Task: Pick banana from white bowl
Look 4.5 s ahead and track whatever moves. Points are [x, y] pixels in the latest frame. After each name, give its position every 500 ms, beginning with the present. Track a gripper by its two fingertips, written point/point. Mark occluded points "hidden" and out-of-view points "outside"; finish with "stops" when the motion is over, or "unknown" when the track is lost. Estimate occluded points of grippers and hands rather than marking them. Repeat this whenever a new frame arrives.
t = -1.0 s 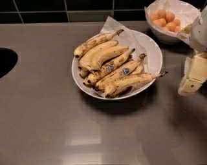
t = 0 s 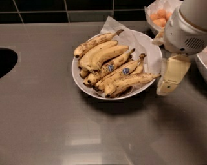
robot gripper: [161, 94]/[153, 43] [151, 92]/[144, 48] [141, 91]/[135, 53] [138, 89]/[133, 61] [135, 91]/[130, 64] [132, 91]/[128, 67] [130, 92]/[125, 70] [129, 92]/[125, 73] [129, 90]/[126, 75] [129, 90]/[127, 75]

